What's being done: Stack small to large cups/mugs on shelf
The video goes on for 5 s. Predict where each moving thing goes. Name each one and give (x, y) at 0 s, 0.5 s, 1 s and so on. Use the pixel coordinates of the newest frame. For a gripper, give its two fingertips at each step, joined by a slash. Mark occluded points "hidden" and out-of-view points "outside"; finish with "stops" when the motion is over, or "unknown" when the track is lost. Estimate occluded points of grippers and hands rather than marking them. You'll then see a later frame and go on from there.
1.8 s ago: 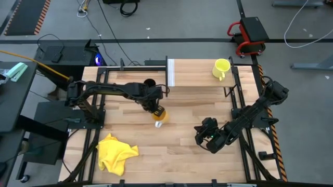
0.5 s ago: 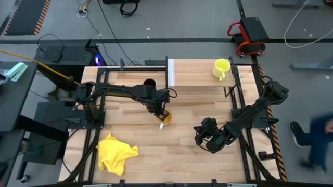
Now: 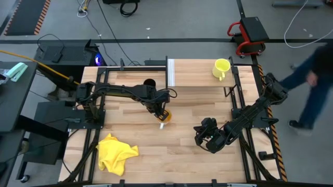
white mug with orange interior: (164, 117) (164, 117) (164, 117) (164, 117) (164, 117) (166, 118) (174, 119) (177, 119) stops
robot's left gripper: (157, 113)/(160, 116) (152, 108)/(156, 112) (142, 111)/(144, 114) (149, 115)/(150, 116) (150, 115)/(151, 115) (155, 116)/(156, 116) (166, 119)/(167, 119) (171, 120)/(171, 121) (172, 120)/(172, 121) (171, 121)/(171, 121) (171, 123)/(171, 124)
robot's right gripper: (194, 128)/(194, 128) (194, 128)/(194, 128) (194, 130)/(194, 130) (193, 128)/(193, 128) (191, 125)/(191, 125) (187, 119)/(187, 119) (185, 119)/(185, 119) (186, 119)/(186, 119) (186, 119)/(186, 119) (188, 124)/(188, 123) (192, 126)/(192, 126)

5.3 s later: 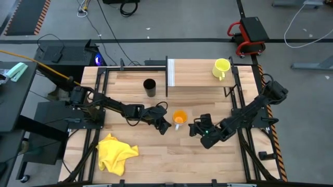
robot's left gripper: (171, 126)/(171, 126) (173, 124)/(173, 125) (178, 128)/(178, 129) (173, 131)/(173, 132) (167, 126)/(168, 127) (167, 126)/(167, 127) (167, 126)/(168, 126) (167, 125)/(168, 126) (167, 125)/(168, 126) (167, 125)/(168, 126) (168, 120)/(168, 120)
robot's right gripper: (189, 125)/(189, 125) (187, 120)/(187, 120) (187, 120)/(187, 120) (189, 128)/(190, 128) (187, 134)/(188, 133) (186, 126)/(187, 126) (184, 127)/(185, 127) (182, 129)/(183, 128) (182, 129)/(183, 129) (181, 125)/(183, 125) (181, 126)/(182, 126)

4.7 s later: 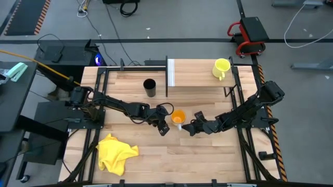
robot's left gripper: (168, 125)/(168, 125) (168, 118)/(169, 119) (170, 119)/(171, 120) (170, 120)/(171, 120) (170, 120)/(171, 121) (170, 123)/(171, 124) (171, 120)/(171, 121) (173, 124)/(173, 124) (176, 123)/(177, 123) stops
robot's right gripper: (181, 126)/(183, 126) (181, 126)/(182, 126) (179, 126)/(180, 125) (178, 126)/(179, 126) (173, 127)/(175, 126) (174, 126)/(175, 126) (177, 124)/(177, 124) (180, 122)/(180, 122) (183, 123)/(183, 123) (187, 121)/(187, 121) (187, 133)/(187, 132)

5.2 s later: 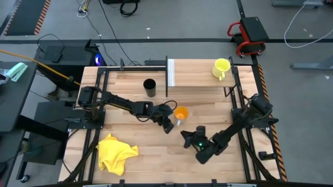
white mug with orange interior: (181, 115) (181, 115) (182, 114) (182, 115) (181, 113) (183, 113) (185, 114) (188, 113) (193, 112) (197, 105) (197, 95)
robot's right gripper: (181, 132)/(183, 131) (180, 126)/(182, 126) (179, 127)/(182, 126) (180, 127)/(182, 126) (182, 124)/(185, 122) (183, 124)/(185, 122) (183, 123)/(184, 122) (181, 123)/(182, 123) (184, 119)/(184, 119) (187, 116)/(187, 115) (192, 98)/(193, 98)

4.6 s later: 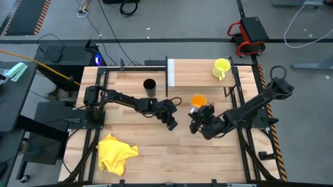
white mug with orange interior: (198, 103) (197, 93) (196, 83) (197, 77) (198, 72) (199, 71) stops
robot's left gripper: (177, 125)/(177, 125) (177, 123)/(177, 123) (177, 123)/(177, 123) (177, 122)/(177, 123) (177, 122)/(178, 123) (177, 122)/(178, 123) (177, 122)/(178, 122) (177, 121)/(178, 121) (177, 121)/(178, 121) (177, 121)/(178, 121) (183, 121)/(183, 121)
robot's right gripper: (189, 113)/(190, 113) (193, 96)/(193, 95) (190, 91)/(190, 90) (191, 88)/(191, 87) (192, 82)/(192, 81) (191, 83)/(192, 82) (193, 81)/(194, 80) (193, 81)/(195, 79) (193, 81)/(195, 79) (195, 81)/(198, 79) (197, 93)/(198, 92)

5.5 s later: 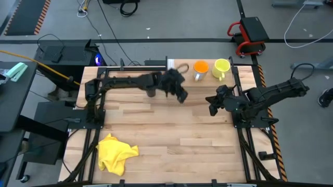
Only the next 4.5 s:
robot's left gripper: (187, 93)/(187, 93) (188, 80)/(188, 80) (192, 79)/(193, 79) (196, 80)/(196, 80) (197, 82)/(197, 82) (195, 85)/(196, 86) (185, 81)/(185, 81) (167, 84)/(167, 84) (153, 84)/(153, 84) (146, 78)/(147, 79)
robot's right gripper: (205, 98)/(205, 98) (207, 96)/(207, 96) (208, 92)/(208, 92) (208, 90)/(208, 90) (208, 89)/(208, 89) (207, 91)/(208, 91) (213, 88)/(213, 88) (215, 100)/(215, 99) (214, 109)/(214, 109) (213, 111)/(214, 110)

